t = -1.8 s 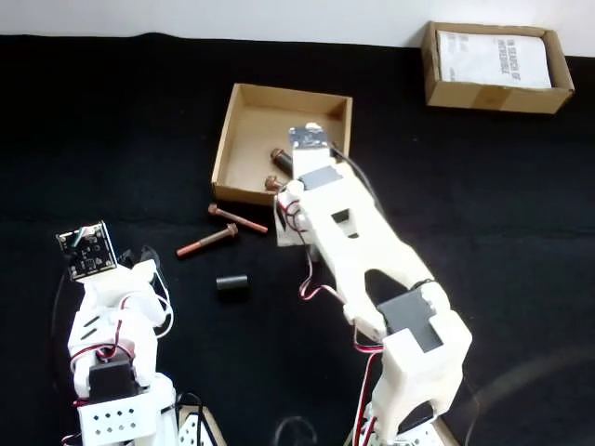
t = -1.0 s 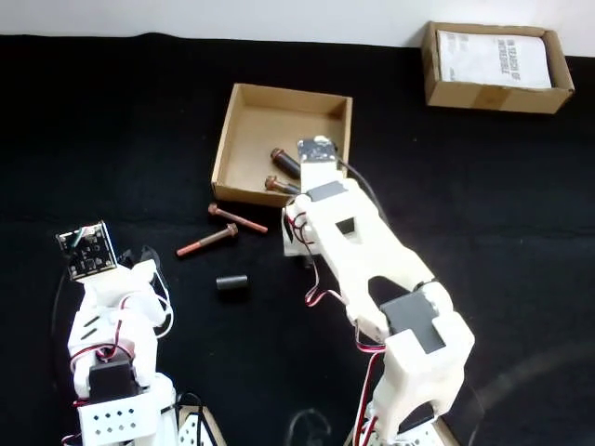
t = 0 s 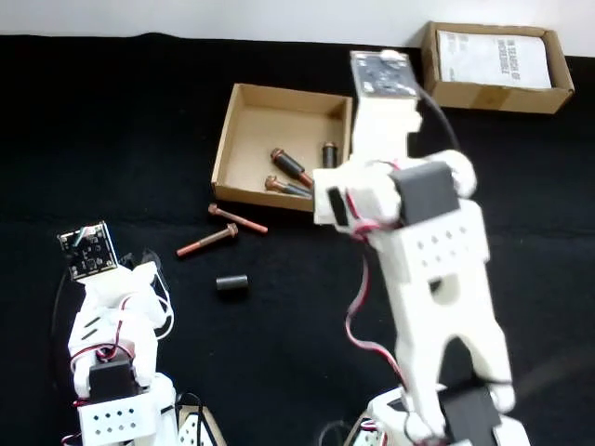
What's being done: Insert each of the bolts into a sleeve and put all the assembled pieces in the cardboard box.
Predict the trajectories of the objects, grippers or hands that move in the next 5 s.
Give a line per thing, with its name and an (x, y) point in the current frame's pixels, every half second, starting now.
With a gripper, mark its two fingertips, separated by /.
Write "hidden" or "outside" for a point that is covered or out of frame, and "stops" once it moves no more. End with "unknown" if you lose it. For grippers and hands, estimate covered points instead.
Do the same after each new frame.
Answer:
copper bolt: (237, 219) (237, 219) (237, 219) (237, 219) (237, 219) (237, 219) (237, 219) (236, 222) (234, 223) (231, 224) (225, 224)
long copper bolt: (208, 241) (208, 241) (208, 241) (208, 241) (208, 241) (208, 241) (208, 241) (208, 242) (208, 244) (209, 254) (210, 262)
black sleeve: hidden hidden (390, 242) (422, 235) (422, 235) (422, 235) (422, 235) (422, 235) (421, 235) (421, 235) (424, 226)
left gripper: (132, 253)/(148, 251) (149, 258)/(165, 257) (153, 246)/(171, 245) (182, 221)/(201, 223) (204, 216)/(224, 223) (211, 213)/(240, 206) (205, 218)/(229, 205) (203, 219)/(227, 204) (205, 219)/(227, 204) (208, 215)/(226, 203) (208, 210)/(223, 203)
right gripper: (354, 200)/(373, 197) (376, 265)/(396, 264) (375, 237)/(402, 239) (407, 228)/(434, 232) (407, 228)/(434, 232) (407, 228)/(434, 232) (407, 228)/(434, 232) (407, 228)/(434, 232) (407, 228)/(433, 232) (407, 229)/(433, 232) (409, 218)/(436, 222)

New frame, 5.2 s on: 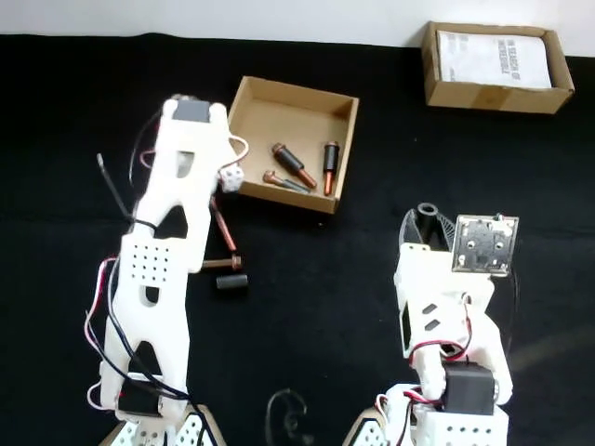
copper bolt: (222, 224) (234, 167) (279, 123) (311, 100) (327, 97) (292, 131) (304, 152) (331, 168) (342, 174) (341, 173) (336, 191)
black sleeve: (426, 219) (403, 197) (355, 203) (323, 216) (321, 216) (321, 216) hidden hidden hidden hidden hidden
left gripper: (207, 208)/(221, 203) (223, 152)/(239, 149) (270, 113)/(288, 112) (302, 92)/(322, 92) (317, 85)/(344, 89) (279, 109)/(310, 124) (293, 132)/(321, 147) (323, 154)/(347, 164) (335, 162)/(356, 170) (334, 161)/(354, 167) (328, 182)/(348, 188)
right gripper: (411, 211)/(438, 215) (389, 190)/(415, 192) (341, 198)/(367, 197) (309, 212)/(334, 209) (307, 213)/(332, 210) (307, 213)/(332, 210) (306, 215)/(331, 212) (305, 217)/(330, 215) (308, 217)/(333, 214) (313, 214)/(338, 211) (314, 214)/(339, 211)

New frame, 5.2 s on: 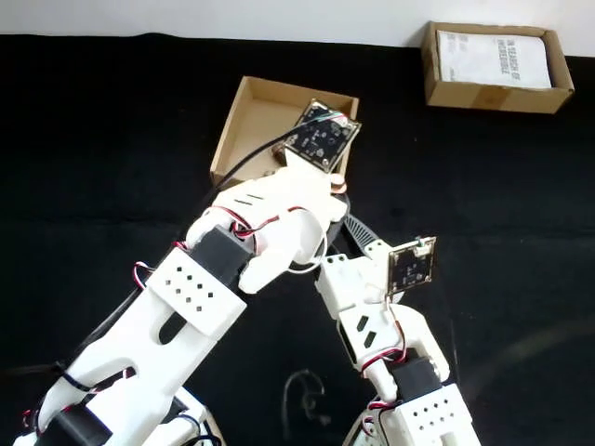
copper bolt: (334, 198) (328, 214) (329, 212) (327, 183) (307, 121) (272, 100) hidden hidden hidden hidden hidden
black sleeve: hidden (328, 216) (329, 214) (327, 183) (308, 120) (271, 95) hidden hidden hidden hidden hidden
left gripper: (326, 190)/(346, 196) (308, 190)/(374, 226) (248, 182)/(316, 215) (167, 201)/(238, 214) (133, 243)/(199, 243) (120, 267)/(179, 271) (117, 282)/(172, 287) stops
right gripper: (314, 214)/(339, 211) (315, 214)/(340, 210) (315, 210)/(342, 206) (313, 180)/(340, 175) (293, 115)/(321, 111) (260, 98)/(283, 92) (248, 117)/(266, 110) (247, 146)/(265, 137) (245, 164)/(265, 152) (237, 158)/(262, 144) (204, 173)/(231, 157)

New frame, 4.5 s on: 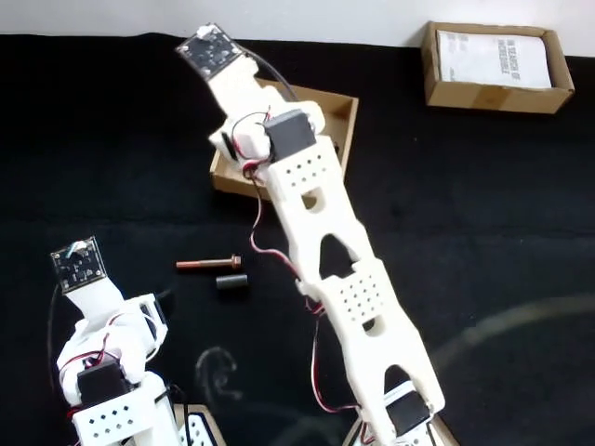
long copper bolt: (209, 264) (209, 264) (209, 264) (209, 264) (209, 264) (209, 264) (208, 261) (194, 235) (194, 229) stops
black sleeve: (232, 282) (232, 282) (232, 282) hidden hidden hidden hidden hidden hidden hidden (399, 179)
left gripper: (119, 286)/(172, 291) (119, 286)/(172, 291) (92, 284)/(142, 277) (61, 289)/(108, 269) (55, 290)/(101, 269) (55, 290)/(101, 269) (55, 290)/(101, 269) (55, 290)/(101, 269) (59, 288)/(106, 267) (71, 283)/(119, 268) (89, 285)/(138, 280)
right gripper: (237, 158)/(262, 144) (204, 173)/(231, 157) (200, 239)/(226, 219) (221, 281)/(242, 259) (230, 293)/(248, 262) (226, 293)/(242, 260) (221, 287)/(234, 258) (218, 261)/(226, 244) (245, 210)/(256, 195) (305, 166)/(322, 156) (388, 181)/(411, 175)

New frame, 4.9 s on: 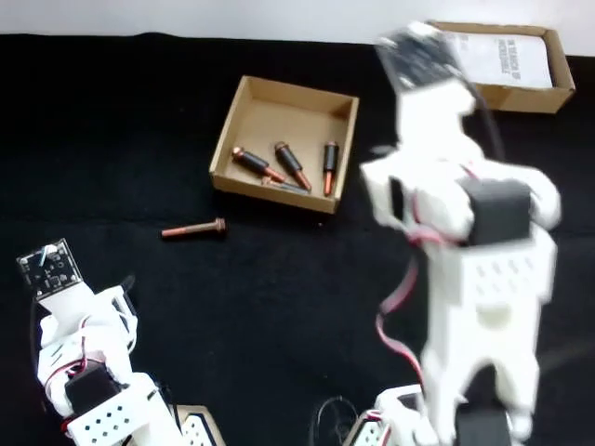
long copper bolt: (194, 229) (194, 229) (194, 229) (194, 229) (194, 229) (194, 229) (194, 229) (194, 229) (188, 191) (185, 153) (187, 112)
black sleeve: (384, 157) (458, 265) (502, 330) hidden hidden hidden hidden hidden hidden hidden (393, 205)
left gripper: (84, 283)/(132, 276) (112, 289)/(162, 294) (129, 283)/(177, 300) (132, 259)/(172, 289) (135, 235)/(167, 278) (150, 221)/(177, 267) (173, 216)/(195, 257) (197, 210)/(214, 247) (192, 183)/(203, 205) (186, 147)/(197, 157) (177, 96)/(198, 98)
right gripper: (374, 161)/(396, 153) (445, 264)/(470, 261) (499, 330)/(525, 332) (526, 340)/(549, 347) (553, 349)/(574, 362) (562, 347)/(582, 362) (559, 337)/(579, 351) (555, 327)/(576, 341) (535, 311)/(558, 324) (491, 279)/(515, 290) (408, 223)/(435, 231)

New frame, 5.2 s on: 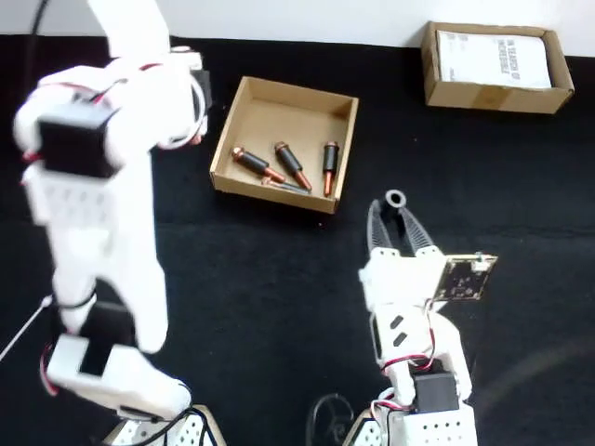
long copper bolt: (188, 96) (153, 135) (191, 205) (274, 167) (326, 166) (336, 172) (335, 192) (336, 214) (344, 219) (363, 209) (367, 183)
black sleeve: (393, 205) (343, 214) (339, 215) (339, 215) (339, 215) (339, 215) (339, 216) (339, 219) (345, 220) (363, 210) (367, 185)
left gripper: (174, 76)/(198, 74) (136, 127)/(166, 133) (182, 197)/(208, 201) (268, 151)/(296, 158) (314, 152)/(339, 157) (320, 158)/(344, 163) (322, 179)/(345, 190) (326, 202)/(356, 223) (299, 201)/(362, 223) (205, 192)/(274, 198) (138, 203)/(186, 190)
right gripper: (376, 201)/(403, 207) (327, 214)/(354, 213) (323, 215)/(349, 214) (323, 215)/(349, 214) (323, 215)/(349, 214) (323, 215)/(349, 214) (323, 216)/(349, 215) (323, 217)/(350, 216) (328, 216)/(355, 215) (346, 204)/(375, 206) (349, 177)/(381, 180)

